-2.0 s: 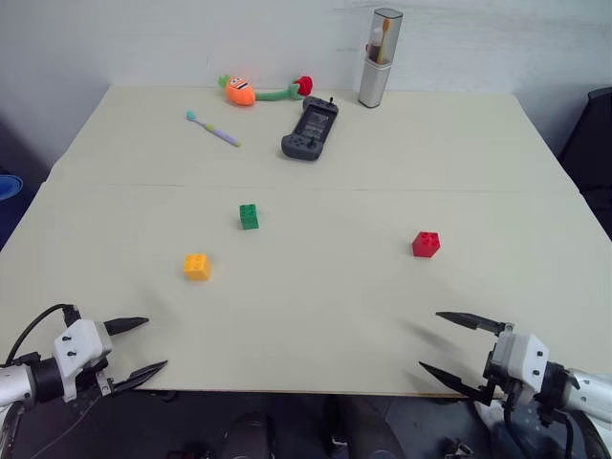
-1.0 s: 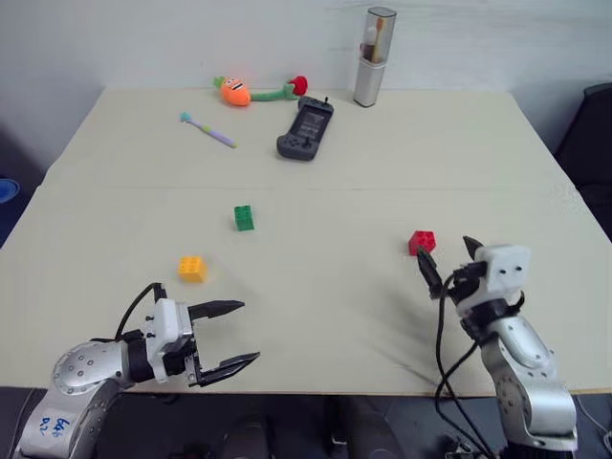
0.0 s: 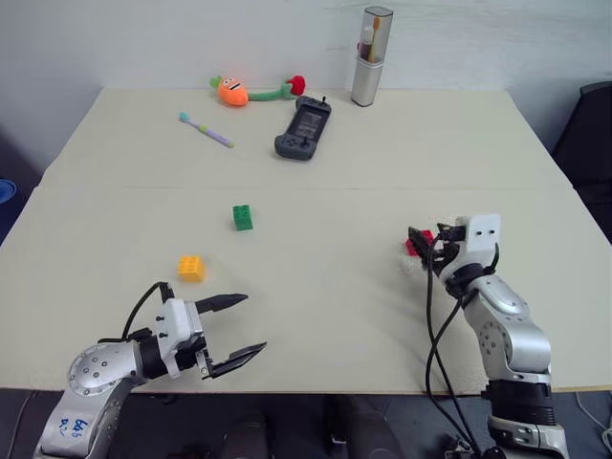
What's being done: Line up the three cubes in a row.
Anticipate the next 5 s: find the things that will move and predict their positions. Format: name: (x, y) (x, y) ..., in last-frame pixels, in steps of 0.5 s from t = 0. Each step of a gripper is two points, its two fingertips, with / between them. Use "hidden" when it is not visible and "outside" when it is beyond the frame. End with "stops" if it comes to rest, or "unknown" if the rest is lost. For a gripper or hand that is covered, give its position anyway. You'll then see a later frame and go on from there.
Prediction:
red cube: (419, 243) (399, 264) (379, 285) (375, 299) (375, 296) (379, 297) stops
green cube: (242, 217) (242, 217) (242, 217) (244, 217) (248, 216) (251, 216) (255, 215) hidden (269, 212) (308, 276) (331, 289)
yellow cube: (191, 269) (190, 269) (189, 269) (193, 268) (196, 267) (199, 266) hidden (205, 263) (206, 261) hidden (204, 262)
left gripper: (249, 296)/(267, 342) (248, 296)/(266, 342) (247, 296)/(265, 341) (197, 304)/(223, 344) (135, 316)/(171, 346) (116, 234)/(161, 251) (232, 216)/(273, 217) (246, 212)/(289, 208) (255, 209)/(278, 207) (311, 266)/(317, 287) (338, 277)/(342, 301)
right gripper: (438, 225)/(409, 228) (410, 248)/(391, 261) (382, 271)/(373, 294) (384, 270)/(380, 307) (396, 250)/(391, 304) (421, 242)/(401, 286) (405, 226)/(383, 274) (413, 233)/(391, 281) (414, 240)/(392, 286) (429, 272)/(412, 327) (426, 288)/(408, 345)

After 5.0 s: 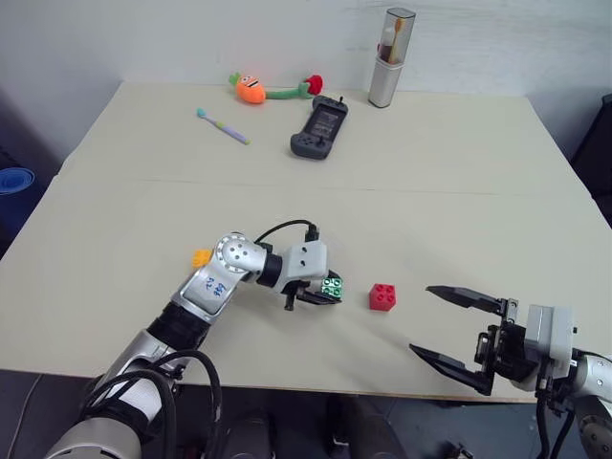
yellow cube: (204, 262) (204, 262) (197, 264) (201, 264) (203, 263) (202, 264) (197, 262) (220, 259) (261, 294) (273, 292) (273, 291)
left gripper: (338, 277)/(342, 301) (341, 281)/(341, 314) (260, 241)/(272, 280) (156, 251)/(180, 285) (121, 274)/(150, 297) (157, 267)/(187, 278) (184, 258)/(210, 257) (216, 247)/(230, 269) (265, 280)/(267, 305) (278, 279)/(278, 303) (260, 268)/(256, 305)
right gripper: (426, 288)/(408, 345) (422, 282)/(404, 339) (410, 275)/(396, 331) (396, 272)/(386, 328) (391, 273)/(383, 329) (389, 273)/(380, 327) (388, 273)/(379, 326) (406, 273)/(396, 326) (416, 287)/(406, 342) stops

